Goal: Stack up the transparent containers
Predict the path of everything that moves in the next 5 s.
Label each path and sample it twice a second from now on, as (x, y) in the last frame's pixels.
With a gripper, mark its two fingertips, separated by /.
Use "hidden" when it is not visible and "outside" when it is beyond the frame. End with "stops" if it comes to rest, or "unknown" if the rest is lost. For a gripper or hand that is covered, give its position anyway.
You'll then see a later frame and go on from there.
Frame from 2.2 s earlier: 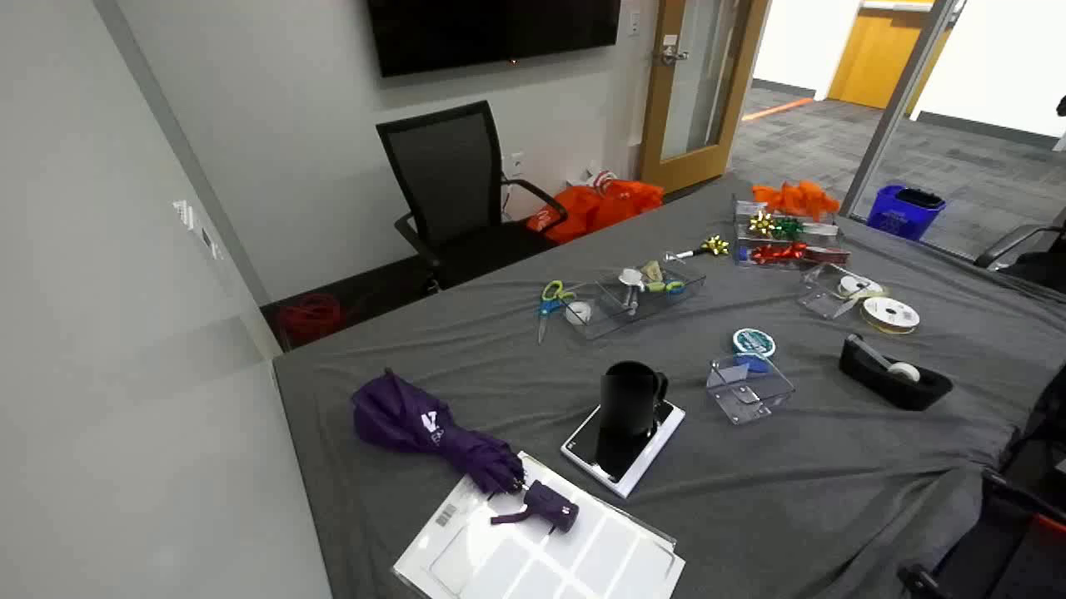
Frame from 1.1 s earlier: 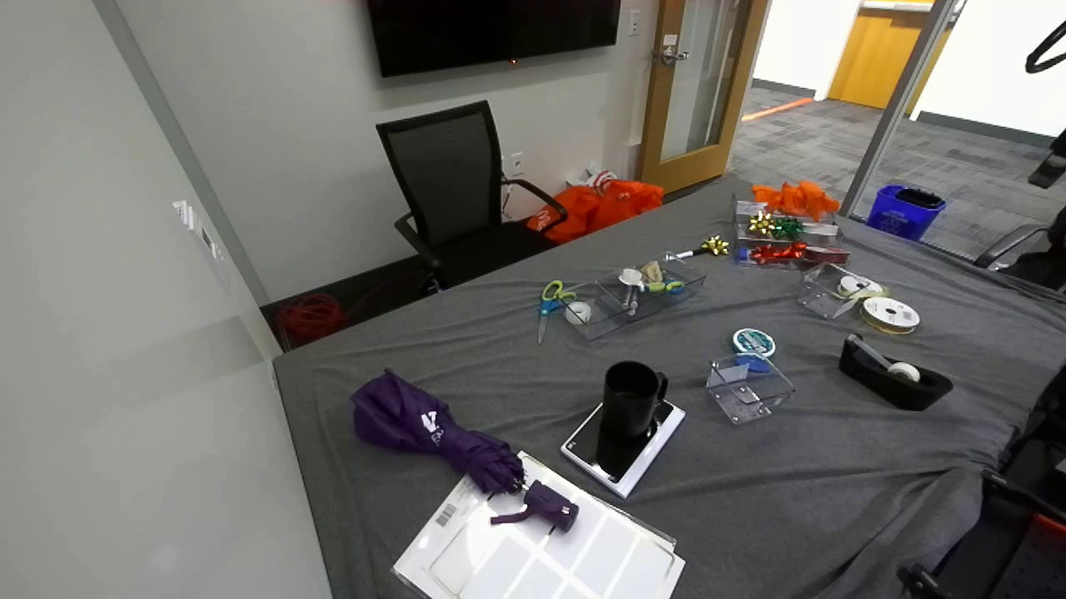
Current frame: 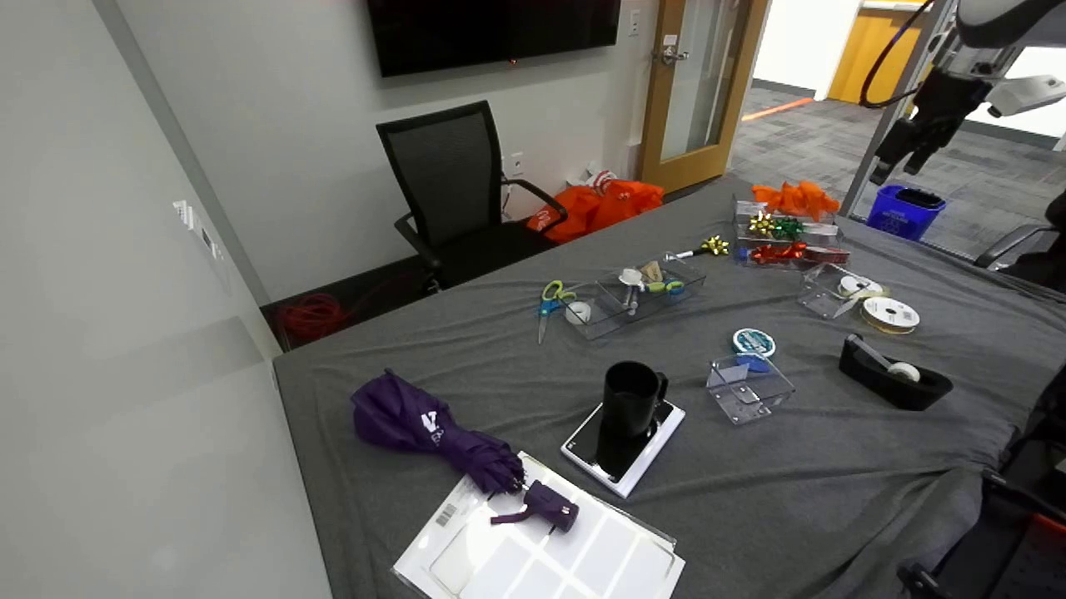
transparent container with label: (831, 291) (831, 291) (831, 291) (831, 291) (831, 291) (831, 291) (831, 291) (834, 285) (828, 270) stops
gripper: (910, 170)/(880, 181) (904, 170)/(873, 181) (867, 210)/(839, 221) (841, 244)/(814, 256) (835, 261)/(809, 273) (829, 272)/(805, 282) (821, 286)/(803, 294) (808, 286)/(803, 288) (801, 272)/(800, 272) stops

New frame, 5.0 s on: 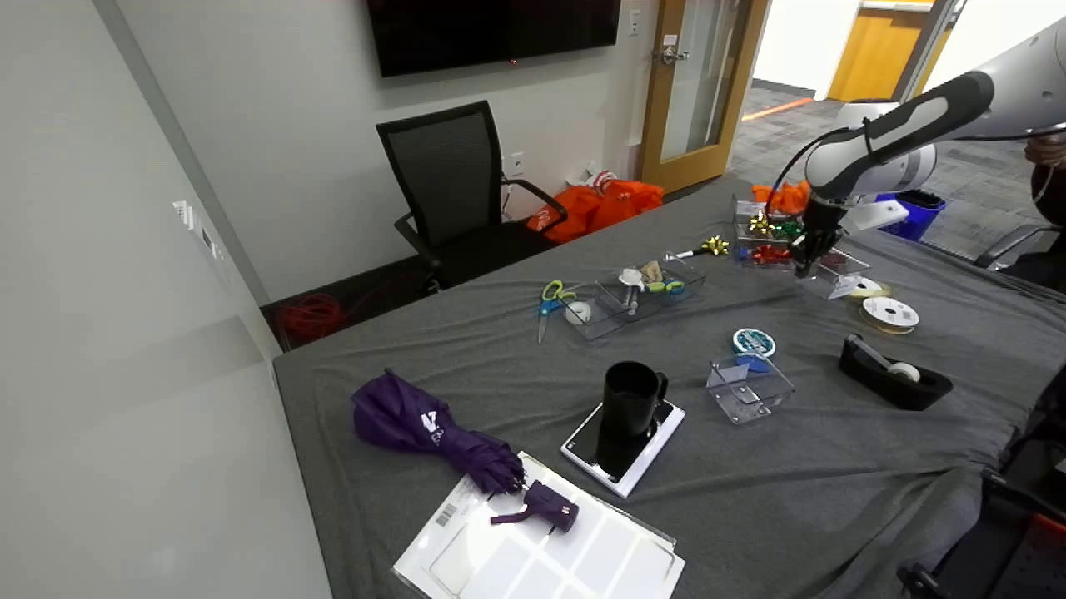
transparent container with label: (833, 273) (809, 306) (801, 329) (812, 330) (805, 341) (788, 349) (777, 351) (767, 353) (756, 356) (745, 359) (746, 369)
transparent container: (750, 388) (750, 388) (750, 388) (750, 388) (750, 388) (735, 394) (729, 396) (731, 396) (736, 395) stops
gripper: (802, 274)/(801, 275) (780, 310)/(779, 311) (768, 329)/(767, 329) (775, 327)/(774, 327) (767, 334)/(766, 335) (750, 340)/(748, 340) (735, 337)/(734, 337) (740, 342)/(739, 342) (726, 342)/(725, 341) (711, 334)/(710, 333) (718, 353)/(716, 353)

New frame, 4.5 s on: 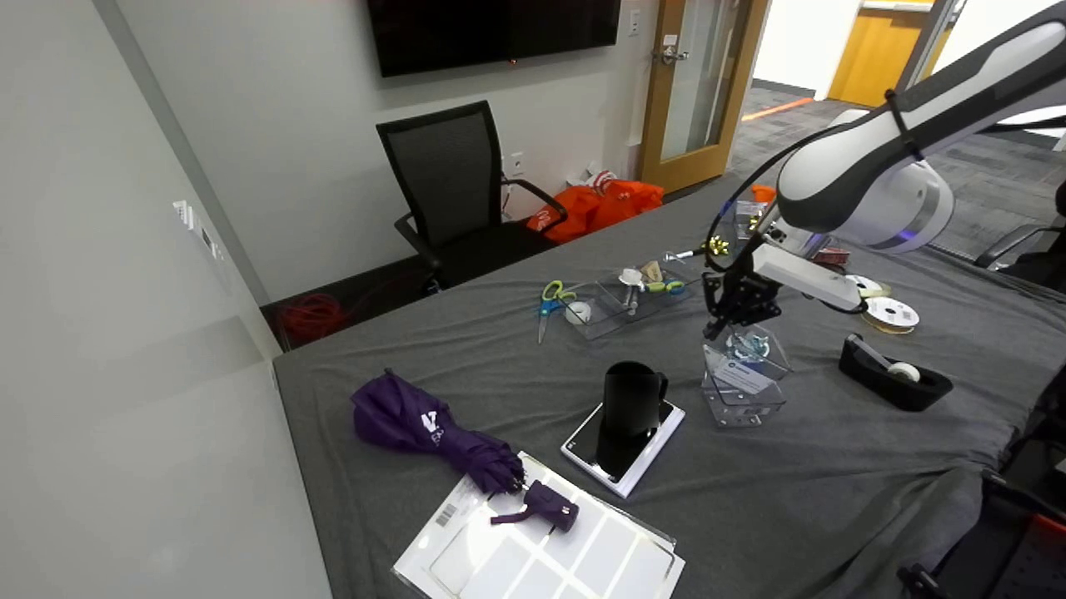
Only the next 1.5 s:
transparent container with label: (744, 359) (746, 369) (748, 379) (744, 384)
gripper: (711, 334)/(710, 334) (719, 355)/(717, 354) (717, 360)/(709, 359) (707, 351)/(674, 345)

